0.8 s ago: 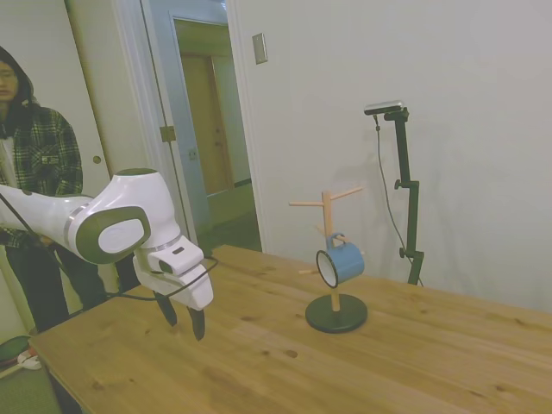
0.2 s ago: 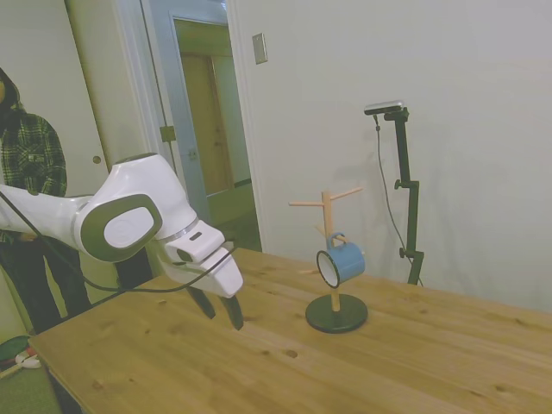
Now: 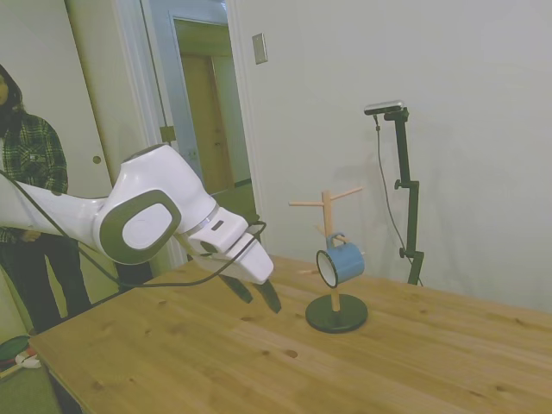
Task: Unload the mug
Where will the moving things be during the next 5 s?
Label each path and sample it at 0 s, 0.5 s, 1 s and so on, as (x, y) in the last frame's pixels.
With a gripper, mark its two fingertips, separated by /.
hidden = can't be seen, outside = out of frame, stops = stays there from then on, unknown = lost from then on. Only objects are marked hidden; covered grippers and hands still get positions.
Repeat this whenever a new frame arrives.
gripper: (278, 308)/(252, 299) (314, 297)/(287, 289) (351, 288)/(324, 282) (363, 282)/(335, 276) (367, 276)/(340, 272) (368, 277)/(342, 274) (362, 276)/(345, 274) (354, 275)/(349, 274) (348, 273)/(347, 273) (342, 269)/(341, 269) (333, 264)/(333, 264)

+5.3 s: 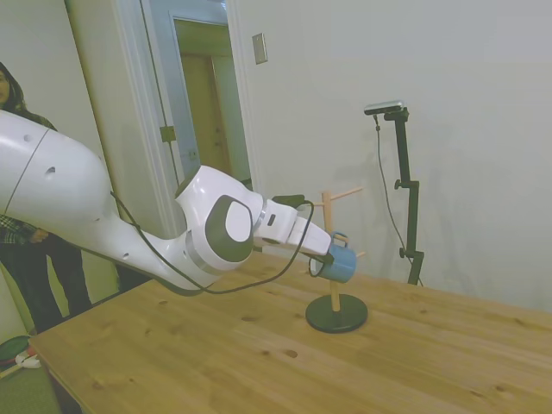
blue enamel mug: (333, 261) (329, 260) (329, 260) (329, 260) (294, 292) (267, 312) (275, 326) (282, 340) (287, 348) stops
gripper: (330, 260)/(329, 260) (326, 252)/(326, 252) (327, 243)/(327, 242) (326, 248)/(326, 248) (295, 281)/(295, 281) (278, 301)/(277, 300) (286, 315)/(285, 315) (299, 332)/(298, 332) (301, 342)/(301, 342) (304, 345)/(303, 344) (317, 344)/(304, 333)

